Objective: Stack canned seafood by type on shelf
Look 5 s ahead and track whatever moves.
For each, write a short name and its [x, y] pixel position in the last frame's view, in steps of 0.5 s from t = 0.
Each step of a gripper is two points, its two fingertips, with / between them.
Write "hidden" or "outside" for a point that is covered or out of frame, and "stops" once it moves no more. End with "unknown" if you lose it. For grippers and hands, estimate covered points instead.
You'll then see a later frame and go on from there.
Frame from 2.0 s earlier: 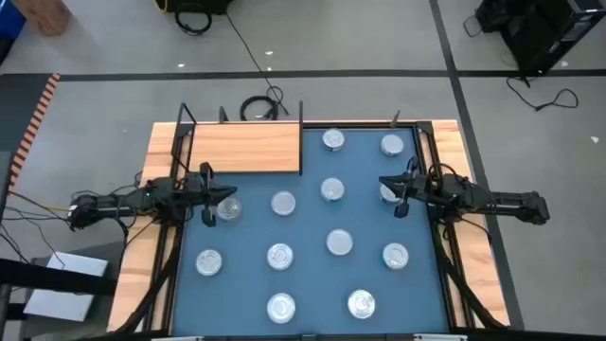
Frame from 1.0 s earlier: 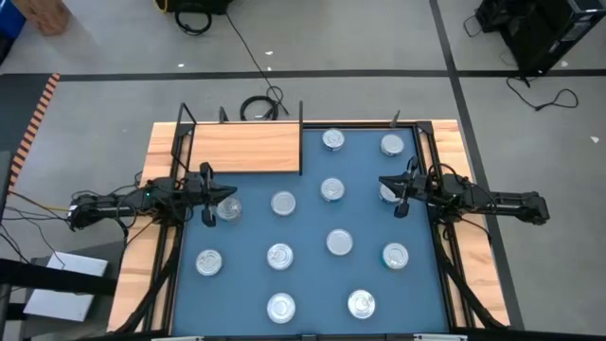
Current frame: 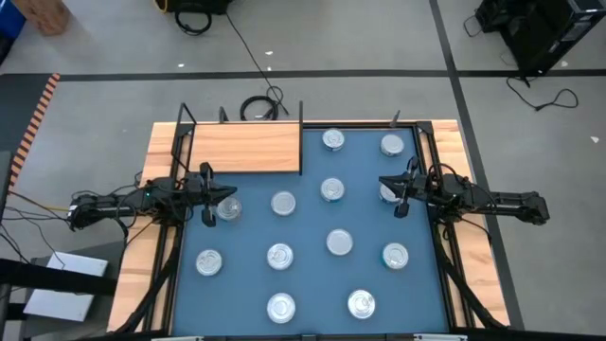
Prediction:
robot's right gripper: [378, 179]/[379, 177] [378, 179]/[379, 177] [381, 175]/[382, 173] [373, 180]/[373, 179] [372, 173]/[373, 171] [353, 180]/[353, 179] [336, 184]/[336, 182] [327, 193]/[328, 186] [330, 204]/[330, 196] [335, 201]/[336, 195] [339, 181]/[339, 180]

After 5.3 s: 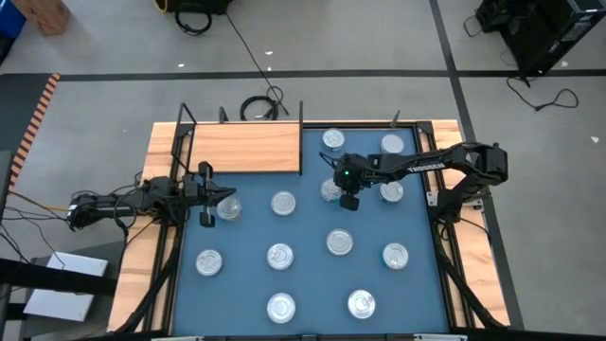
blue and orange seafood can: [331, 190] [330, 200] [329, 209] [329, 217] [329, 218] [323, 207] [323, 207] [323, 207] [322, 207] [317, 210] [312, 213]
robot's right gripper: [341, 187]/[341, 186] [339, 208]/[339, 208] [328, 207]/[329, 203] [337, 210]/[338, 203] [334, 214]/[334, 211] [329, 205]/[330, 204] [325, 199]/[326, 196] [331, 198]/[335, 193] [328, 198]/[331, 194] [323, 199]/[323, 199] [313, 202]/[313, 202]

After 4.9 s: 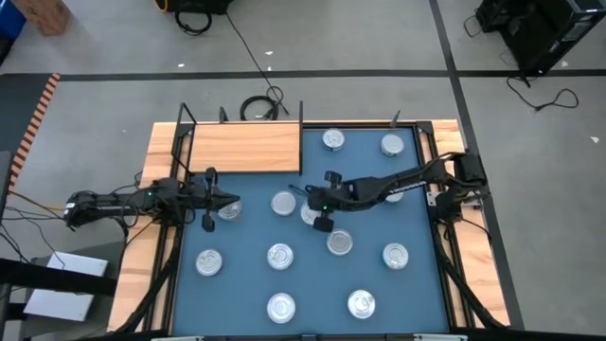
blue and orange seafood can: [312, 213] [309, 212] [303, 207] [302, 207] [302, 207] [301, 209] [300, 210] [298, 210] [296, 210] [289, 195] [274, 171]
robot's left gripper: [239, 199]/[239, 200] [241, 197]/[241, 198] [244, 198]/[244, 203] [254, 193]/[254, 207] [274, 195]/[275, 214] [290, 198]/[292, 217] [292, 202]/[294, 221] [293, 204]/[294, 220] [293, 206]/[294, 215] [290, 198]/[291, 206] [264, 162]/[267, 169]
robot's right gripper: [314, 202]/[314, 202] [312, 204]/[312, 204] [306, 203]/[306, 203] [304, 202]/[304, 202] [304, 202]/[304, 202] [304, 204]/[304, 204] [302, 206]/[302, 206] [300, 207]/[300, 207] [299, 207]/[299, 207] [302, 205]/[303, 202] [305, 203]/[305, 202]

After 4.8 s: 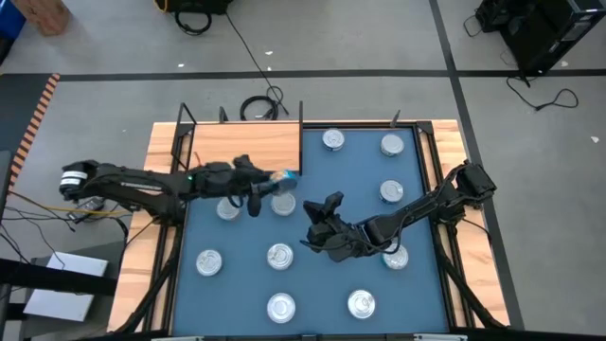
blue and orange seafood can: [283, 182] [263, 156] [261, 154] [259, 151] [260, 152] [260, 153] [261, 153] [265, 152] [271, 150] stops
robot's left gripper: [274, 175]/[277, 183] [259, 150]/[263, 156] [258, 149]/[262, 153] [252, 146]/[260, 153] [245, 143]/[256, 151] [254, 150]/[257, 156] [245, 158]/[246, 158] [255, 157]/[255, 157] [261, 148]/[261, 148] [267, 161]/[267, 161] [273, 161]/[273, 161]

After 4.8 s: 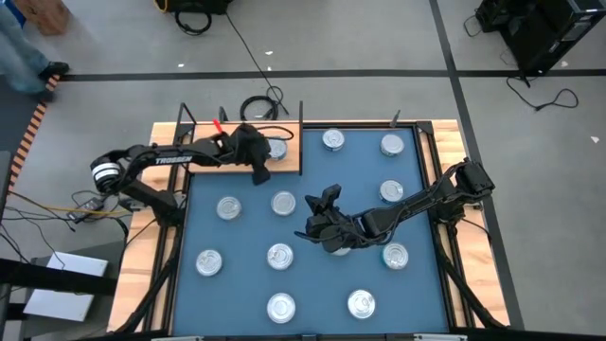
blue and orange seafood can: [276, 149] [276, 148] [276, 144] [276, 140] [276, 140] [279, 138] stops
robot's left gripper: [270, 158]/[270, 158] [276, 158]/[276, 158] [277, 153]/[277, 153] [264, 148]/[264, 148] [266, 142]/[266, 142] [269, 139]/[269, 139] [274, 151]/[274, 151] [277, 146]/[277, 146] [279, 147]/[279, 147] [267, 164]/[267, 164] [264, 161]/[264, 161]
robot's right gripper: [307, 197]/[307, 197] [306, 198]/[306, 198] [306, 198]/[306, 198] [306, 198]/[306, 198] [306, 198]/[306, 198] [306, 198]/[306, 198] [306, 198]/[306, 198] [305, 198]/[305, 198] [305, 204]/[305, 204] [310, 210]/[310, 210] [358, 166]/[359, 165]

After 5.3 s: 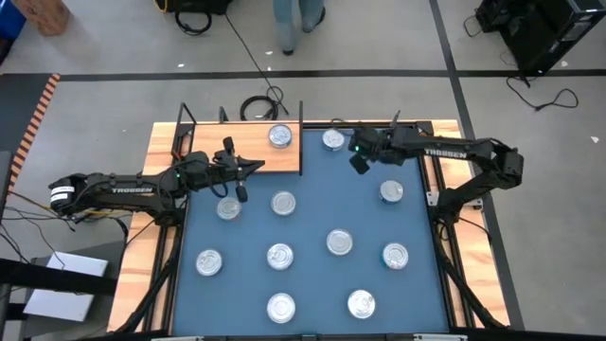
silver-lidded seafood can: hidden [391, 146] [391, 146] [387, 146] hidden [383, 151] [379, 153] [365, 154] [334, 172] [309, 192] [304, 193]
robot's left gripper: [265, 162]/[265, 163] [265, 163]/[265, 163] [265, 163]/[265, 163] [265, 163]/[265, 163] [265, 163]/[265, 163] [265, 166]/[265, 166] [266, 168]/[266, 168] [267, 177]/[267, 177] [269, 184]/[268, 194] [266, 197]/[267, 206] [276, 197]/[278, 202]
robot's right gripper: [371, 149]/[374, 147] [378, 152]/[385, 148] [379, 153]/[385, 150] [377, 158]/[378, 158] [367, 159]/[368, 159] [374, 151]/[381, 143] [375, 157]/[384, 148] [367, 159]/[372, 153] [330, 179]/[334, 173] [309, 195]/[311, 192] [308, 191]/[308, 189]

